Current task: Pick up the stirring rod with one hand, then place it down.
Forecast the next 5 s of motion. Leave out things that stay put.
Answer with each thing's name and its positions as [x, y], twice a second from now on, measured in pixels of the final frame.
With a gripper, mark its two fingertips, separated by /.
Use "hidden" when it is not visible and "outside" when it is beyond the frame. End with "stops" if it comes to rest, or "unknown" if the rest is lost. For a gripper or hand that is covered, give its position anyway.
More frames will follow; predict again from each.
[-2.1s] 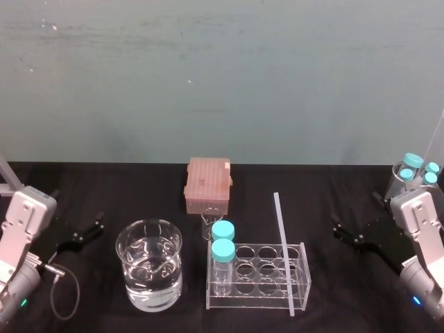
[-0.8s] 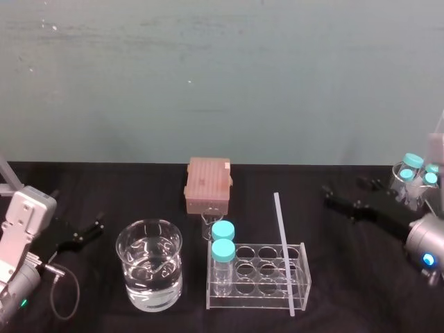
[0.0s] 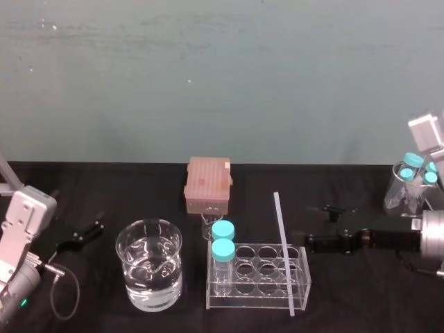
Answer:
white stirring rod: [284, 254] [284, 254] [284, 254] [284, 254] [284, 254] [285, 254] [286, 254] [287, 252] [292, 233] [301, 185] [300, 157]
robot's right gripper: [290, 236]/[304, 215] [270, 238]/[290, 222] [261, 220]/[283, 210] [256, 225]/[278, 214] [258, 224]/[280, 212] [259, 223]/[277, 213] [265, 220]/[273, 216] [270, 219]/[272, 218] [279, 201]/[281, 200] [295, 144]/[297, 142] [293, 118]/[296, 116]

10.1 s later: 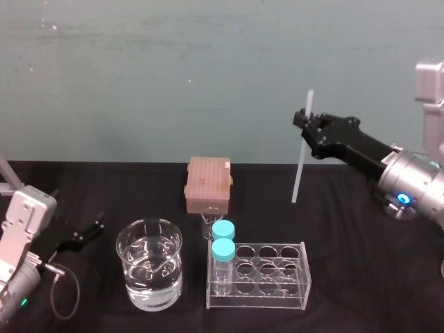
white stirring rod: [302, 146] [310, 173] [315, 198] [307, 212] [299, 221] [294, 230] [291, 238] [290, 240] [286, 244] [281, 249] [281, 250]
robot's right gripper: [296, 114]/[299, 112] [309, 126]/[311, 124] [307, 166]/[309, 164] [296, 179]/[298, 177] [289, 191]/[291, 188] [283, 203]/[285, 200] [279, 213]/[280, 210] [278, 214]/[280, 212] [274, 216]/[280, 207] [268, 223]/[283, 201] [267, 226]/[286, 199]

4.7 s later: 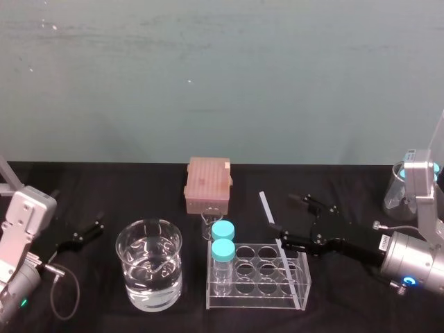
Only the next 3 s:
robot's right gripper: [267, 225]/[285, 199] [268, 213]/[286, 185] [282, 82]/[312, 62] [315, 100]/[357, 89] [317, 146]/[356, 137] stops

